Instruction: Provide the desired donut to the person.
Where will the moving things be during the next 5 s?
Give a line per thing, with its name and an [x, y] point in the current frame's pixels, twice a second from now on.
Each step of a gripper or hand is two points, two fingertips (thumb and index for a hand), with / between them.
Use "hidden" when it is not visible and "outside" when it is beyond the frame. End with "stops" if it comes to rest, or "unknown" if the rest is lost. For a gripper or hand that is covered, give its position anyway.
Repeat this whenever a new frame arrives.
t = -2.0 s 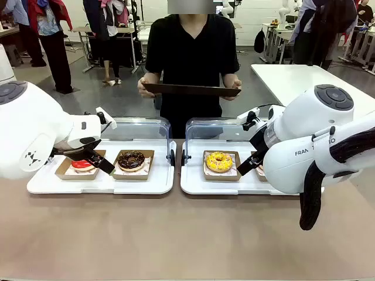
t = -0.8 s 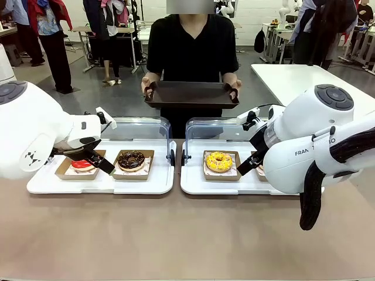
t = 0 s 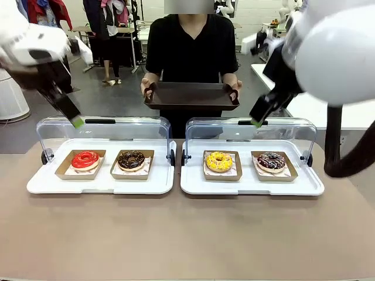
dark serving tray with handles: [192, 97] [191, 96] [191, 96] [190, 96] [190, 96] [190, 95] [192, 94] [191, 94] [190, 93] [189, 93] [183, 95]
hand on the left: [147, 86]/[149, 97] [147, 86]/[149, 96] [147, 86]/[148, 96] [147, 86]/[148, 96] [146, 86]/[147, 96] [147, 85]/[148, 95] [146, 86]/[149, 94] [143, 89]/[144, 101] [140, 92]/[138, 107] [137, 95]/[133, 112] [135, 97]/[132, 115]
hand on the right: [236, 87]/[234, 98] [235, 86]/[234, 97] [235, 86]/[233, 96] [234, 86]/[233, 97] [234, 87]/[233, 97] [234, 87]/[232, 97] [233, 86]/[234, 96] [232, 86]/[233, 96] [231, 86]/[231, 96] [229, 86]/[229, 97] [222, 86]/[223, 97]
robot's left gripper: [78, 125]/[61, 108] [72, 117]/[55, 101] [54, 105]/[54, 98] outside/[15, 77] outside/[13, 85] outside/[16, 78] outside/[12, 77] stops
robot's right gripper: [281, 105]/[256, 123] [286, 95]/[259, 113] [301, 87]/[292, 87] [346, 67]/outside [344, 76]/[362, 66] [340, 80]/[350, 72] [344, 79]/[355, 71] stops

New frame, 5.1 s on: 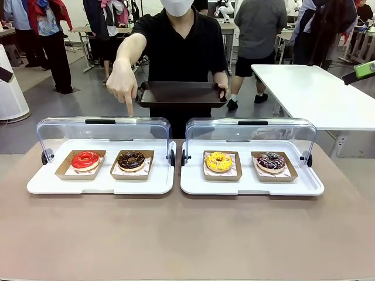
dark serving tray with handles: [182, 95] [180, 95] [183, 95] [190, 95] [193, 95] stops
hand on the right: [221, 86]/[222, 97] [219, 86]/[220, 97] [223, 86]/[224, 97] [230, 86]/[231, 97] [233, 86]/[235, 97] stops
robot's left gripper: outside/[10, 79] [5, 83]/[18, 74] [52, 114]/[67, 91] [79, 152]/[87, 130] [79, 153]/[88, 131] [92, 169]/[102, 145] [106, 187]/[115, 164] [109, 184]/[116, 163] [110, 185]/[117, 163] stops

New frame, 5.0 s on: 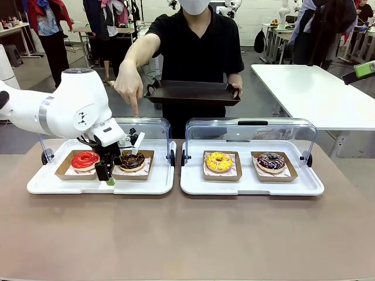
chocolate donut in a paper box: [132, 163] [132, 163] [132, 163] [132, 164] [130, 164] [128, 164] [114, 140] [92, 98] [91, 92] stops
dark serving tray with handles: [193, 93] [193, 93] [193, 93] [192, 93] [193, 94] [194, 95] [193, 96] [190, 96] [187, 93] [183, 95] [180, 109]
hand on the left: [139, 98]/[137, 117] [140, 98]/[138, 117] [140, 98]/[137, 117] [139, 98]/[136, 117] [141, 96]/[138, 112] [145, 89]/[142, 99] [147, 86]/[144, 94] [146, 85]/[147, 96] [141, 83]/[144, 94] [134, 84]/[131, 96] [126, 95]/[124, 108]
hand on the right: [234, 85]/[236, 96] [234, 85]/[236, 96] [234, 85]/[235, 95] [234, 85]/[235, 96] [234, 86]/[236, 96] [235, 87]/[236, 97] [234, 87]/[236, 98] [233, 87]/[234, 98] [234, 84]/[233, 94] [236, 85]/[236, 97] [237, 97]/[238, 112]
robot's left gripper: [111, 184]/[118, 165] [109, 187]/[117, 168] [111, 187]/[118, 170] [114, 185]/[117, 176] [115, 179]/[115, 179] [115, 177]/[115, 177] [84, 165]/[84, 165] [62, 108]/[62, 107] [62, 101]/[63, 100] stops

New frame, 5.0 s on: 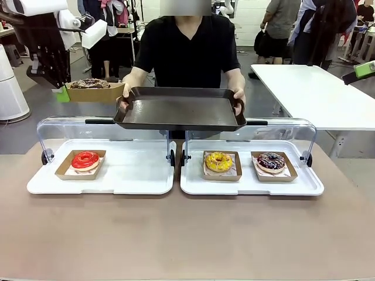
chocolate donut in a paper box: [93, 91] [110, 86] [126, 80] [140, 78] [142, 87] [143, 97] [143, 102] [141, 103] [138, 104] [138, 101] [144, 93]
dark serving tray with handles: [180, 109] [179, 108] [178, 108] [178, 107] [178, 107] [178, 108] [178, 107] [177, 107] [174, 107] [174, 104] [177, 96]
hand on the left: [126, 95]/[124, 108] [123, 95]/[122, 107] [119, 95]/[121, 106] [117, 95]/[120, 106] [117, 95]/[120, 107] [118, 95]/[120, 107] [119, 95]/[120, 107] [119, 95]/[120, 107] [116, 95]/[117, 107] [113, 94]/[117, 103] [121, 85]/[123, 95]
hand on the right: [237, 97]/[238, 112] [236, 96]/[237, 111] [236, 95]/[237, 109] [235, 95]/[236, 108] [235, 95]/[236, 109] [235, 96]/[236, 109] [235, 96]/[236, 109] [236, 97]/[235, 109] [233, 96]/[232, 109] [232, 94]/[231, 106] [230, 86]/[231, 98]
robot's left gripper: [64, 99]/[65, 99] [64, 99]/[65, 99] [86, 68]/[86, 68] [119, 84]/[119, 83] [125, 97]/[125, 97] [125, 107]/[127, 104] [122, 109]/[127, 102] [120, 108]/[127, 98] [119, 107]/[127, 95] [96, 95]/[109, 83] [14, 129]/[35, 109]

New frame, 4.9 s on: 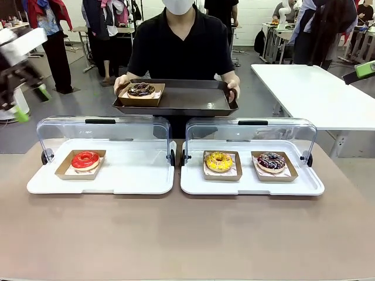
chocolate donut in a paper box: [142, 94] [155, 90] [159, 92] [159, 91] [158, 90] [158, 90] [158, 90] [157, 89] [156, 88] [154, 89] [150, 89]
dark serving tray with handles: [176, 97] [183, 93] [186, 94] [186, 94] [186, 93] [186, 93] [186, 93] [185, 91] [184, 90] [181, 91] [177, 92]
hand on the left: [118, 85]/[120, 95] [136, 84]/[136, 93] [141, 85]/[140, 95] [142, 85]/[141, 94] [141, 85]/[140, 94] [141, 85]/[140, 94] [141, 85]/[140, 94] [140, 84]/[139, 94] [139, 83]/[139, 93] [138, 84]/[137, 93] [134, 85]/[132, 94]
hand on the right: [231, 86]/[231, 99] [228, 84]/[230, 94] [227, 87]/[229, 96] [226, 87]/[229, 95] [226, 86]/[229, 95] [225, 85]/[229, 95] [227, 84]/[230, 96] [261, 79]/[269, 77] [287, 78]/[294, 84] [281, 93]/[289, 112] [278, 93]/[286, 112]
robot's left gripper: [24, 122]/[44, 102] [12, 132]/[30, 111] [11, 133]/[29, 112] [7, 132]/[27, 113] outside/[1, 101] outside outside stops

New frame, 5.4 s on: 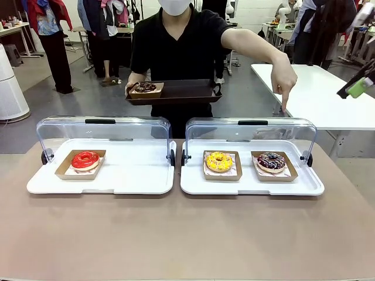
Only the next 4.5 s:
chocolate donut in a paper box: [146, 90] [147, 90] [150, 89] [151, 89] [152, 88] [153, 88] stops
dark serving tray with handles: [174, 93] [175, 92] [178, 92] [179, 92] [180, 91] [180, 91] stops
hand on the left: [130, 85]/[128, 95] [131, 85]/[130, 95] [135, 84]/[133, 94] [136, 83]/[134, 93] [137, 83]/[135, 93] stops
robot's right gripper: [340, 96]/[349, 95] [327, 121]/[345, 136] [312, 135]/[327, 154] [314, 133]/[330, 153] [302, 156]/[315, 176] [286, 166]/[297, 187] [285, 166]/[296, 187] [285, 166]/[296, 187] [277, 173]/[286, 193] [266, 171]/[274, 191]

